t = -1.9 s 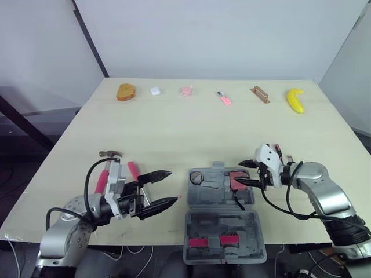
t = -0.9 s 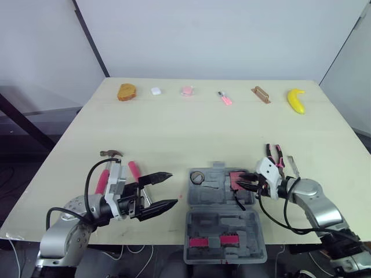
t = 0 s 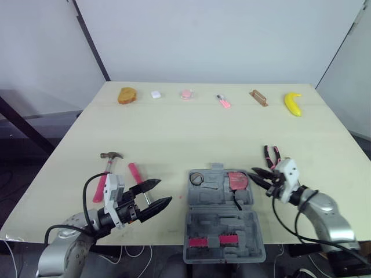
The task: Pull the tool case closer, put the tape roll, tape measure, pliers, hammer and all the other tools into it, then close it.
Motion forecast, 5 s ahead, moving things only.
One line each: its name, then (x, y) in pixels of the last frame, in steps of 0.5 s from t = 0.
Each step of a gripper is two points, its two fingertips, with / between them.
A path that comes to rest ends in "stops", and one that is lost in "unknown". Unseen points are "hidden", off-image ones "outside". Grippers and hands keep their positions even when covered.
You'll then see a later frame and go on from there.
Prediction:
pink and black pliers: (274, 165) (274, 165) (274, 165) (274, 165) (274, 165) (266, 161) (241, 171) (218, 192) (215, 194) (212, 196) (210, 197)
left gripper: (161, 180)/(172, 197) (119, 207)/(136, 215) (146, 180)/(158, 197) (165, 178)/(174, 200) (180, 176)/(186, 203) (174, 170)/(181, 195) (156, 172)/(162, 196) (144, 185)/(145, 214) (148, 184)/(149, 213) (151, 184)/(153, 213) (153, 182)/(156, 211)
right gripper: (247, 173)/(251, 168) (311, 221)/(330, 209) (279, 185)/(300, 175) (274, 179)/(291, 172) (271, 174)/(282, 170) (270, 171)/(275, 167) (252, 177)/(254, 172) (228, 192)/(230, 186) (221, 194)/(221, 182) (214, 196)/(213, 179) (210, 193)/(210, 182)

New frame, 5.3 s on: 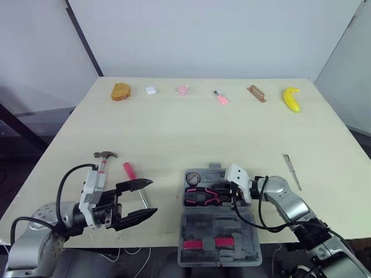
grey tool case: (219, 217) (216, 220) (218, 219) (220, 218) (220, 218) (220, 218) (218, 218) (217, 218) (217, 216) (218, 202) (219, 197)
pink and black pliers: (210, 197) (209, 200) (210, 200) (212, 199) (212, 199) (212, 199) (211, 198) (210, 198) (209, 196) (211, 185) (213, 181)
thin clear tester screwdriver: (292, 171) (286, 177) (289, 176) (293, 175) stops
pink tape measure: (235, 181) hidden hidden (237, 184) (237, 184) (237, 184) (236, 183) (234, 183) (234, 181) (234, 170) (236, 167)
left gripper: (154, 181)/(158, 209) (155, 184)/(161, 209) (140, 191)/(151, 209) (117, 203)/(134, 213) (114, 207)/(130, 215) (160, 208)/(164, 211) (173, 212)/(175, 214) (183, 211)/(184, 213) (186, 209)/(187, 210) (188, 195)/(190, 197) (191, 190)/(192, 191)
right gripper: (209, 189)/(210, 186) (206, 192)/(208, 189) (236, 198)/(242, 190) (282, 209)/(295, 194) (300, 216)/(314, 203) (272, 218)/(275, 213) (252, 213)/(253, 211) (245, 212)/(246, 210) (243, 210)/(245, 208) (243, 196)/(245, 195) (245, 193)/(246, 191)

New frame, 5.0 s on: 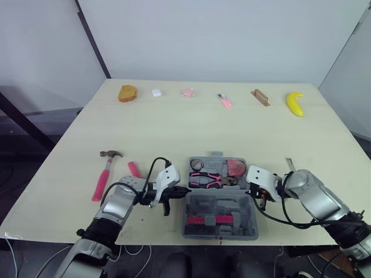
grey tool case: (219, 197) (220, 195) (221, 193) (221, 191) stops
left gripper: (191, 190)/(192, 191) (192, 188)/(193, 189) (193, 186)/(194, 187) (194, 184)/(195, 185) (194, 183)/(196, 184) (195, 183)/(196, 184) (187, 180)/(189, 181) (150, 184)/(158, 189) (121, 194)/(138, 205) (146, 177)/(158, 196) (166, 169)/(175, 193)
right gripper: (245, 193)/(246, 191) (246, 191)/(247, 189) (246, 189)/(248, 187) (247, 187)/(248, 185) (247, 186)/(248, 184) (247, 186)/(248, 184) (256, 182)/(257, 180) (287, 194)/(295, 187) (306, 206)/(326, 194) (290, 175)/(312, 168) (289, 175)/(303, 170)

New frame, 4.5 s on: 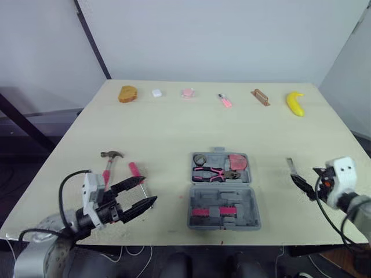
thin clear tester screwdriver: (295, 175) (294, 175) (293, 175) (273, 179) (227, 185) (223, 187) (220, 188) (217, 190) (214, 191) stops
left gripper: (146, 177)/(158, 196) (166, 169)/(175, 193) (185, 162)/(192, 190) (175, 167)/(181, 194) (144, 182)/(146, 210) (145, 183)/(146, 211) (145, 185)/(146, 213) (146, 186)/(147, 214) (147, 187)/(149, 215) (152, 186)/(153, 215) (155, 187)/(156, 215)
right gripper: (290, 175)/(312, 168) (289, 175)/(303, 170) (288, 175)/(294, 171) (268, 179)/(271, 176) (219, 188)/(220, 184) (215, 189)/(217, 185) (212, 190)/(214, 187) (209, 192)/(211, 188) (207, 195)/(209, 187) (206, 185)/(207, 181) (208, 190)/(210, 187)

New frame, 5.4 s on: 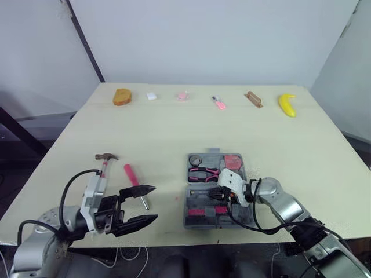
pink-handled hammer: (100, 178) (103, 177) (103, 177) (104, 176) (105, 175) (104, 175) (104, 177) (103, 179) (102, 181) (127, 180) (169, 185)
pink tape measure: (233, 162) (235, 162) (235, 162) (237, 162) (238, 162) stops
left gripper: (156, 188)/(158, 215) (138, 188)/(151, 202) (109, 207)/(128, 213) (105, 193)/(122, 191) (101, 178)/(116, 170) (101, 168)/(117, 161) (102, 167)/(116, 160) (103, 167)/(114, 161) (104, 167)/(112, 163) (142, 163)/(147, 164) (191, 175)/(193, 179)
right gripper: (208, 195)/(209, 192) (227, 182)/(228, 180) (292, 218)/(305, 201) (258, 205)/(268, 182) (224, 192)/(230, 163) (219, 191)/(225, 161) (220, 190)/(227, 160) (222, 189)/(229, 158) (223, 187)/(231, 156) (240, 193)/(248, 163) (270, 206)/(278, 175)

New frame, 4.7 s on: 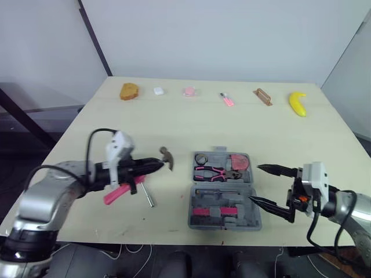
pink-handled hammer: (140, 180) (188, 189) (216, 198) (222, 200) stops
left gripper: (161, 161)/(165, 164) (211, 185)/(213, 189) (240, 199)/(239, 203) (245, 200)/(243, 204) (246, 202)/(244, 208) (246, 201)/(244, 207) (240, 200)/(239, 202) (235, 201)/(234, 204) (232, 203)/(231, 205) (205, 180)/(206, 182) (150, 182)/(160, 184)
right gripper: (248, 196)/(256, 166) (285, 212)/(293, 181) (304, 217)/(311, 186) (305, 220)/(311, 188) (307, 217)/(313, 185) (309, 215)/(314, 184) (307, 215)/(314, 183) (306, 213)/(313, 181) (302, 212)/(309, 180) (270, 190)/(283, 166) (264, 186)/(279, 169)

